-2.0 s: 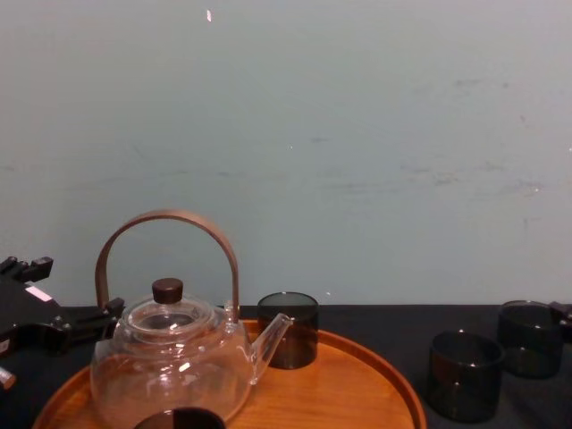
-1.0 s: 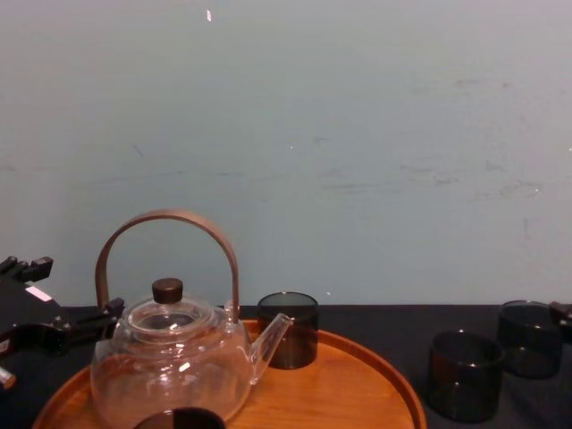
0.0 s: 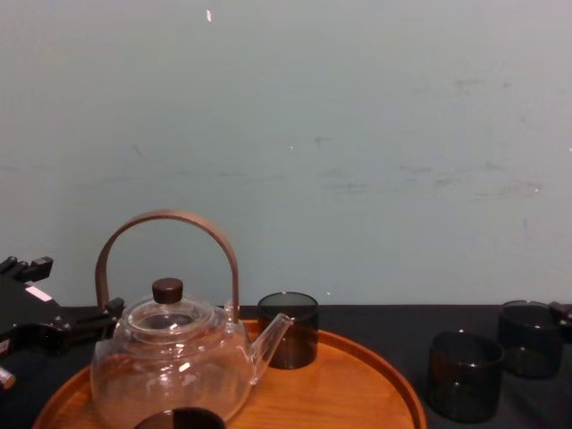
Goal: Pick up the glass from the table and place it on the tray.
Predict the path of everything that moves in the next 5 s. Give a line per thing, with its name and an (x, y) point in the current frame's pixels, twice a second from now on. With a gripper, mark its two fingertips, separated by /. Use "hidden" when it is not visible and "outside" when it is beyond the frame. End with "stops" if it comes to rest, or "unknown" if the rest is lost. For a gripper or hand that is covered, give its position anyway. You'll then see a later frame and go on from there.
dark tinted glass: (465, 375) (465, 375) (465, 375) (465, 375) (465, 375) (465, 375) (464, 375) (463, 375) (461, 374) (457, 369) (435, 343)
right gripper: (552, 312)/(570, 291) (526, 333)/(570, 311) (498, 353)/(557, 328) (470, 372)/(533, 345) (459, 390)/(512, 357) (445, 389)/(499, 357) (432, 388)/(487, 358) (422, 387)/(477, 358) (420, 385)/(474, 359) (419, 380)/(471, 355) (397, 357)/(452, 329)

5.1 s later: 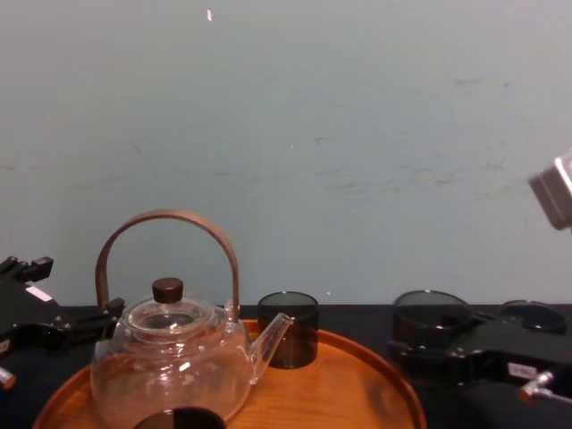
dark tinted glass: (431, 338) (361, 353) (322, 377) (309, 400) (289, 414) stops
right gripper: (393, 352)/(448, 324) (324, 370)/(379, 333) (282, 397)/(339, 357) (268, 425)/(326, 389) (249, 427)/(306, 415) (249, 427)/(307, 416) (250, 427)/(308, 417) (247, 427)/(305, 419) (253, 427)/(312, 423) (283, 427)/(339, 421) (347, 425)/(403, 409)

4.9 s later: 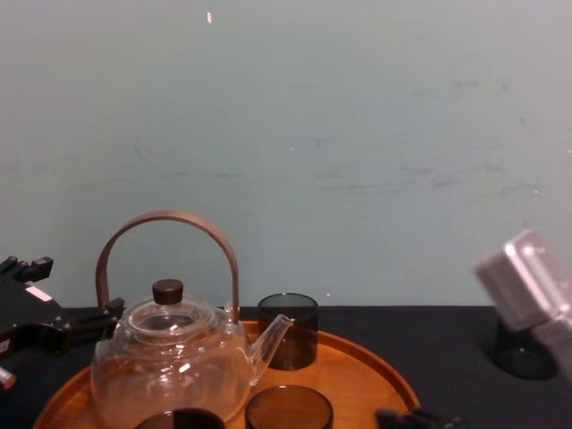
right gripper: (325, 427)/(381, 419) (434, 407)/(494, 368) (478, 387)/(527, 353) (521, 367)/(559, 338) (540, 350)/(570, 324) (522, 342)/(570, 317) (513, 342)/(565, 318) (509, 341)/(559, 318) (500, 340)/(548, 320) (497, 343)/(542, 322) (497, 343)/(542, 322)

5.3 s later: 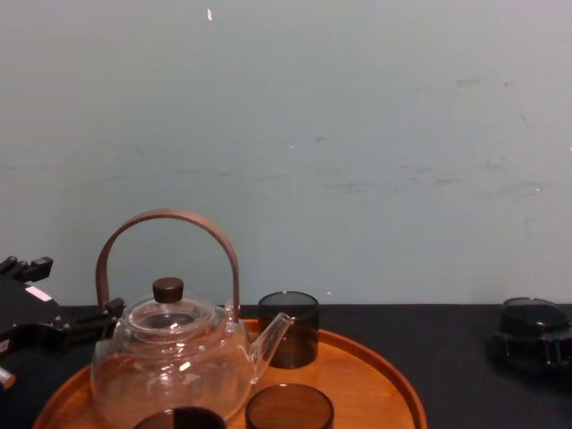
dark tinted glass: (532, 336) (489, 330) (447, 324) (406, 322) (374, 335) (357, 344) (352, 353) (349, 357) (344, 366) (341, 372) (341, 372)
right gripper: (497, 342)/(542, 322) (454, 339)/(501, 316) (412, 336)/(460, 310) (372, 336)/(421, 308) (341, 350)/(389, 322) (324, 360)/(373, 331) (318, 369)/(367, 340) (314, 372)/(364, 343) (311, 374)/(367, 342) (312, 375)/(370, 341) (311, 381)/(370, 348)

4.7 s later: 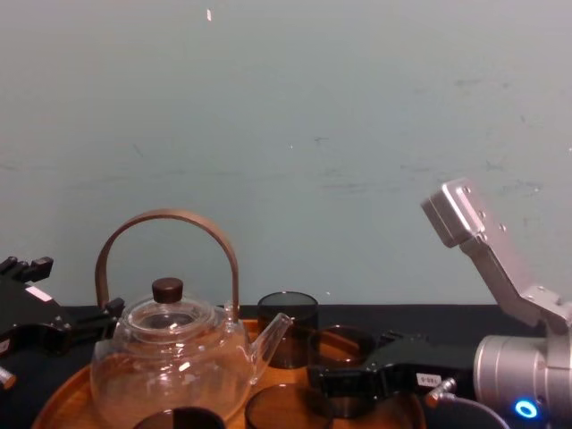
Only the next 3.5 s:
right gripper: (312, 375)/(370, 341) (310, 385)/(370, 352) (308, 394)/(370, 363) (330, 391)/(392, 361) (389, 369)/(448, 341) (448, 347)/(503, 322) (506, 307)/(567, 287) (501, 309)/(562, 290)

